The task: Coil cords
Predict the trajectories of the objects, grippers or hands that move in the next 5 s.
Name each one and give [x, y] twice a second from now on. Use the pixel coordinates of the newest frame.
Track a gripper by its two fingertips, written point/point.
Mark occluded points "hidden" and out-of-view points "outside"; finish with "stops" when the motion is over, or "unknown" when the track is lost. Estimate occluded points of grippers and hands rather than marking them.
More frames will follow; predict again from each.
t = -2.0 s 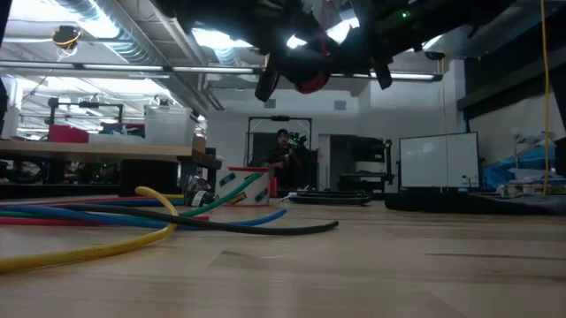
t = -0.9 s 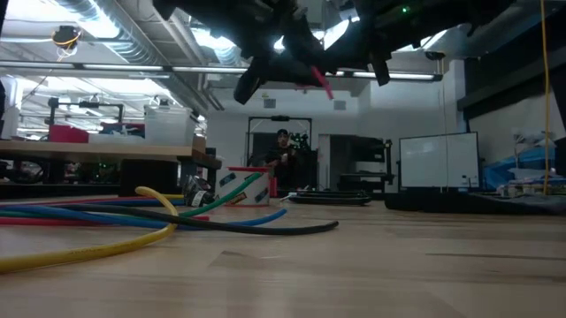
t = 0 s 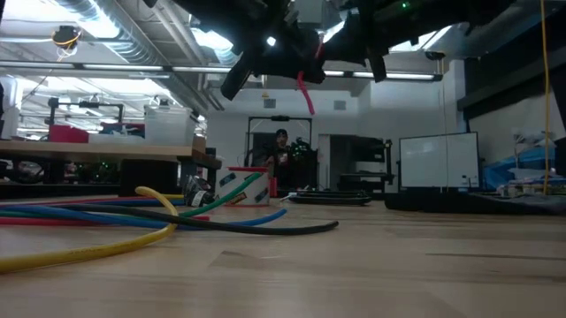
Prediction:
gray spool: [304, 50] [300, 29] [321, 60] [334, 93] [346, 126] [326, 126] [310, 120] [299, 107] [297, 101] [294, 96] [294, 92]
red cord: [306, 64] [300, 52] [309, 78] [322, 103] [336, 129] [323, 128] [310, 120] [300, 105] [298, 102] [297, 99] [293, 100]
robot's left gripper: [323, 80]/[323, 79] [306, 99]/[306, 98] [287, 120]/[287, 120] [294, 127]/[294, 127] [306, 120]/[306, 120] [318, 107]/[318, 107] [327, 96]/[327, 95] [327, 94]/[333, 85] [331, 86]/[331, 85] [336, 76]/[336, 76] [330, 73]/[331, 70]
robot's right gripper: [316, 56]/[316, 57] [315, 36]/[315, 36] [331, 59]/[331, 59] [352, 96]/[352, 97] [356, 125]/[356, 125] [337, 133]/[337, 133] [323, 122]/[323, 122] [312, 104]/[312, 104] [312, 104]/[312, 104] [306, 91]/[306, 92] [308, 96]/[308, 96]

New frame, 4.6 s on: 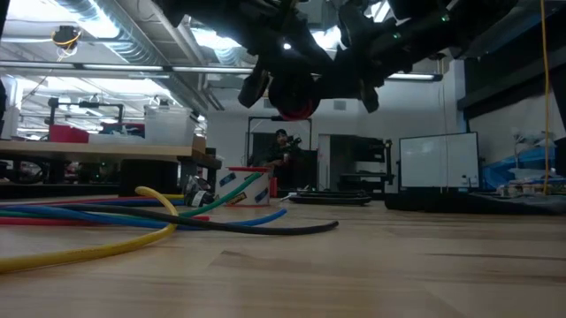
gray spool: [294, 95] [294, 91] [294, 88] [293, 74] [287, 42] [286, 33] [285, 0] [287, 0] hidden hidden hidden
red cord: [296, 98] [292, 100] [287, 102] [287, 89] [291, 50] [303, 52] [313, 62] [316, 53] stops
robot's left gripper: [338, 74]/[338, 74] [323, 73]/[325, 68] [280, 82]/[281, 81] [198, 21]/[198, 21] [199, 97]/[202, 95] [233, 93]/[243, 82] [250, 101]/[263, 91] [288, 115]/[301, 107] [315, 133]/[327, 125] [320, 135]/[329, 129] [323, 136]/[324, 135]
robot's right gripper: [308, 95]/[308, 95] [308, 96]/[308, 96] [308, 95]/[308, 95] [308, 82]/[308, 82] [300, 51]/[300, 51] [300, 49]/[300, 49] [296, 24]/[296, 24] outside outside outside outside

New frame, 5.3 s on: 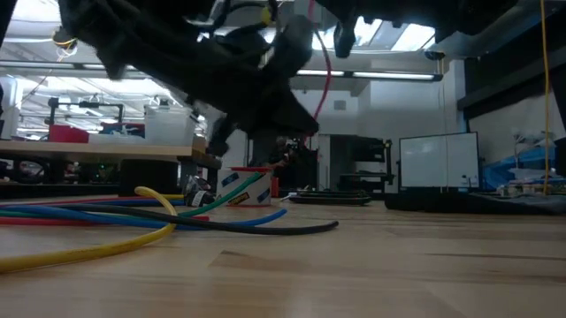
gray spool: hidden [310, 30] [333, 94] [334, 111] [333, 120] [319, 98] [306, 75] [305, 72] [322, 99] [330, 121] [311, 127]
red cord: [316, 49] [299, 57] [310, 98] [320, 108] [325, 114] [315, 99] [304, 84] [304, 84] [318, 107] [327, 124] [312, 128]
robot's left gripper: [317, 130]/[317, 129] [237, 130]/[238, 130] [220, 94]/[220, 94] [245, 70]/[245, 70] [296, 48]/[296, 48] [323, 58]/[323, 58] [311, 100]/[311, 100] [276, 132]/[276, 132] [267, 122]/[267, 122] [295, 99]/[295, 99] [301, 90]/[301, 90]
robot's right gripper: outside [318, 41]/[318, 42] [343, 98]/[343, 99] [349, 123]/[349, 123] [346, 121]/[346, 121] [327, 95]/[327, 95] [317, 78]/[317, 78] [316, 68]/[316, 69] [339, 105]/[339, 105] [346, 123]/[346, 123] [324, 129]/[324, 129]

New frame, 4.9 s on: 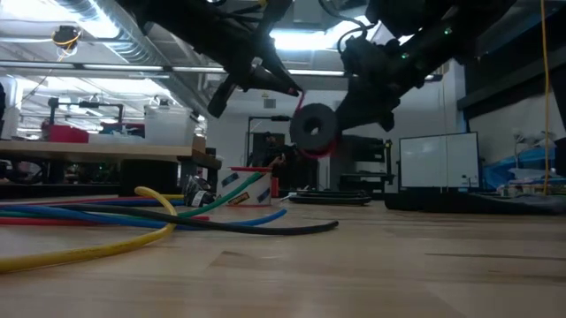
gray spool: [315, 130] [298, 116] [284, 100] [278, 84] [278, 78] [277, 72] [277, 69] [276, 63] [275, 58] [278, 51] [289, 54]
red cord: [315, 130] [300, 118] [288, 104] [281, 88] [280, 83] [278, 78] [278, 75] [277, 69] [276, 64] [279, 59] [290, 64]
robot's left gripper: [300, 91]/[300, 91] [304, 87]/[304, 87] [305, 85]/[305, 85] [301, 84]/[301, 84] [299, 77]/[300, 76] [302, 76]/[303, 75] [302, 76]/[303, 75] [298, 81]/[306, 73] [300, 79]/[304, 74] [296, 79]/[296, 79] [284, 86]/[284, 86]
robot's right gripper: [329, 130]/[329, 131] [307, 119]/[307, 119] [298, 98]/[298, 98] [294, 87]/[294, 87] [292, 78]/[292, 78] [290, 75]/[290, 75] [290, 74]/[290, 74] [288, 62]/[288, 62] [288, 65]/[289, 65] [288, 62]/[288, 62] [302, 63]/[302, 63]

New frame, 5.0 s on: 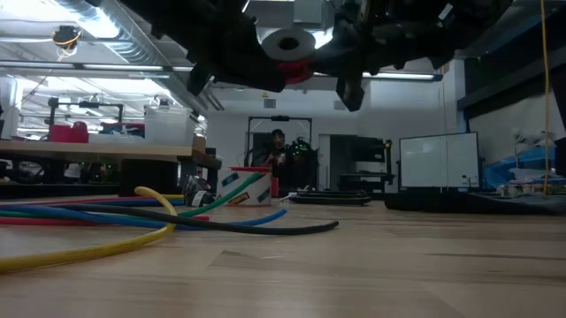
gray spool: [289, 54] [299, 75] [295, 111] [291, 146] [289, 172] [288, 182] [285, 190] [281, 198] stops
red cord: [290, 64] [300, 85] [295, 123] [290, 160] [287, 187] [285, 194] [283, 196] stops
robot's left gripper: [284, 86]/[284, 86] [278, 95]/[278, 95] [268, 110]/[268, 110] [259, 149]/[259, 149] [256, 196]/[256, 196] [255, 201]/[256, 200] [246, 208]/[253, 205] [229, 209]/[232, 207] [186, 153]/[186, 153] [168, 42]/[168, 41] [143, 37]/[143, 37]
robot's right gripper: [302, 63]/[302, 63] [315, 83]/[315, 83] [317, 111]/[316, 111] [315, 156]/[315, 157] [319, 202]/[319, 203] [316, 206]/[317, 211] [317, 203]/[320, 221] [325, 212]/[329, 229] [347, 189]/[349, 207] [348, 78]/[345, 98] [395, 13]/[390, 32]

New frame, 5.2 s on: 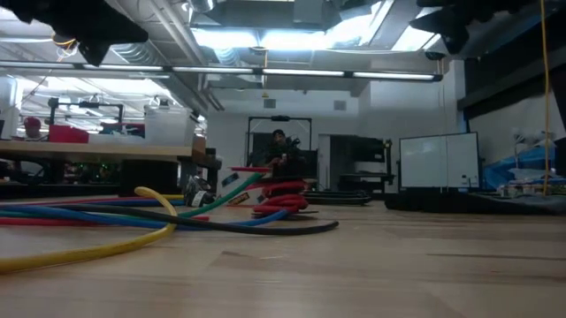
robot's left gripper: [147, 37]/[147, 36] [152, 28]/[152, 28] [158, 35]/[158, 35] [157, 43]/[157, 43] [144, 86]/[144, 86] [134, 108]/[133, 108] [131, 127]/[131, 126] [119, 135]/[119, 135] [124, 84]/[124, 83] [124, 78]/[124, 78] [124, 78]/[124, 78]
robot's right gripper: [415, 6]/[408, 26] [429, 21]/[420, 41] [428, 48]/[418, 67] [441, 56]/[426, 75] [441, 79]/[427, 96] [434, 114]/[426, 126] [435, 118]/[427, 130] [437, 114]/[429, 126] [446, 81]/[436, 96] [450, 67]/[439, 83] [450, 68]/[439, 84]

